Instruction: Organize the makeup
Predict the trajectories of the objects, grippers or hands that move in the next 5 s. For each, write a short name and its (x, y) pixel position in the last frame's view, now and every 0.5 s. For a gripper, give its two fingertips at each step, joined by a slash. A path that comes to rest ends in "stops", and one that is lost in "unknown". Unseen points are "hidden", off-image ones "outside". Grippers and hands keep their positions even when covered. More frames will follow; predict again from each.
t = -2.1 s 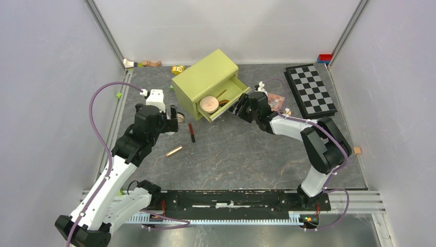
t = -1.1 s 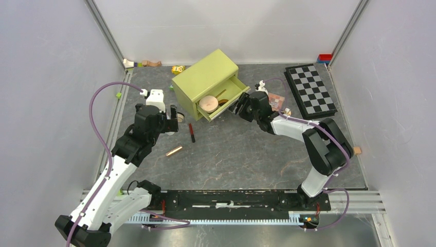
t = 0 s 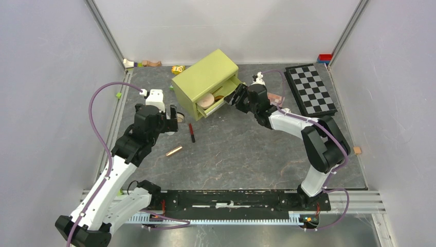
green upper drawer: (219, 95) (217, 93) (217, 93) (217, 93) (215, 92) (215, 91) (214, 90) (212, 88) stops
robot's right gripper: (225, 98)/(234, 103) (223, 96)/(232, 100) (229, 98)/(239, 102) (228, 103)/(238, 107) (225, 99)/(234, 103) (223, 100)/(232, 104) (220, 98)/(230, 102) (218, 96)/(227, 100) (216, 96)/(225, 100) (214, 94)/(222, 99) (217, 96)/(225, 100)

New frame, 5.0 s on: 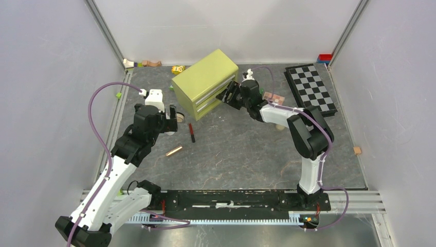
robot's left gripper: (152, 116)/(174, 117) (161, 104)/(182, 105) (178, 82)/(199, 84) (188, 78)/(207, 81) (194, 82)/(212, 85) stops
robot's right gripper: (217, 97)/(226, 101) (221, 101)/(230, 105) (221, 105)/(230, 109) (220, 100)/(227, 104) (220, 99)/(226, 104) (219, 99)/(223, 104) (218, 95)/(220, 101) (217, 92)/(219, 97) (217, 92)/(218, 96) stops

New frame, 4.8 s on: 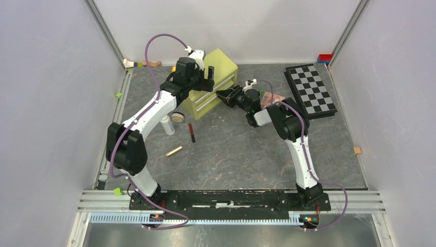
green lower drawer with black lining: (209, 94) (212, 97) (215, 99) (216, 100) (216, 100) (217, 100) (221, 103) stops
robot's right gripper: (217, 93)/(217, 94) (221, 96)/(222, 97) (226, 99)/(227, 100) (230, 99)/(232, 100) (230, 90)/(239, 94) (230, 95)/(238, 98) (236, 97)/(246, 100) (240, 98)/(250, 100) (242, 95)/(255, 99) (235, 97)/(248, 100) (240, 98)/(253, 101)

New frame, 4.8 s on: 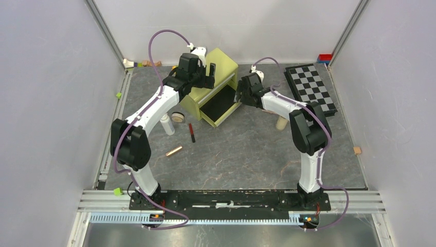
beige foundation bottle: (283, 121) (283, 121) (283, 121) (283, 121) (283, 121) (283, 121) (273, 127) (264, 140) (261, 149) stops
robot's left gripper: (196, 78)/(214, 81) (196, 78)/(214, 81) (192, 81)/(211, 84) (187, 77)/(206, 81) (185, 78)/(205, 81) stops
robot's right gripper: (238, 99)/(252, 102) (241, 96)/(255, 98) (259, 79)/(279, 81) (285, 109)/(306, 112) (281, 113)/(300, 115) (282, 117)/(290, 117) (271, 118)/(279, 116) (260, 135)/(267, 131) (252, 142)/(259, 138) (249, 147)/(261, 140) (249, 145)/(264, 139)

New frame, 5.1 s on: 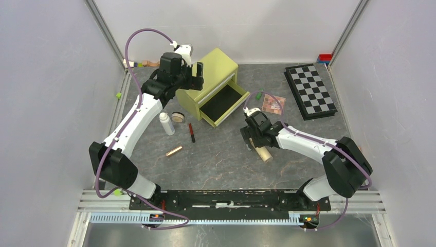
beige foundation bottle: (261, 151) (263, 150) (262, 151) (240, 123) (223, 104) (218, 104) (218, 104) (217, 103) (216, 103) (218, 104) (223, 110)
robot's left gripper: (183, 78)/(202, 81) (183, 78)/(203, 81) (183, 78)/(203, 81) (180, 78)/(200, 81) (167, 74)/(188, 75) (164, 74)/(185, 74) (163, 73)/(184, 74) (162, 73)/(183, 74) stops
robot's right gripper: (250, 146)/(266, 139) (252, 148)/(266, 141) (256, 149)/(263, 145) (237, 125)/(245, 125) (224, 102)/(230, 106) (218, 95)/(223, 100) (216, 96)/(221, 102) (214, 98)/(219, 104) (212, 97)/(218, 104) (216, 95)/(223, 102) (230, 96)/(238, 101)

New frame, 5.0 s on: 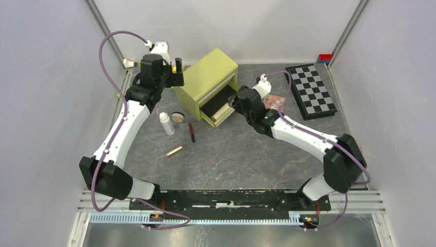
white bottle: (167, 123) (167, 123) (167, 123) (167, 123) (167, 123) (188, 134) (213, 146) (226, 153) (229, 156) (232, 151) (240, 143)
robot's left gripper: (159, 75)/(180, 75) (153, 94)/(174, 92) (155, 112)/(175, 108) (158, 121)/(172, 118) (160, 120)/(169, 118) (169, 124)/(178, 122) (210, 143)/(219, 146) (218, 144)/(227, 147) (223, 148)/(232, 152) (218, 122)/(236, 130) (181, 80)/(203, 82)
robot's right gripper: (231, 98)/(240, 102) (245, 122)/(255, 123) (250, 133)/(259, 133) (252, 135)/(261, 135) (253, 137)/(263, 137) (251, 139)/(260, 137) (230, 154)/(236, 145) (225, 161)/(230, 151) (226, 159)/(229, 153) (228, 154)/(234, 149) (234, 129)/(242, 129)

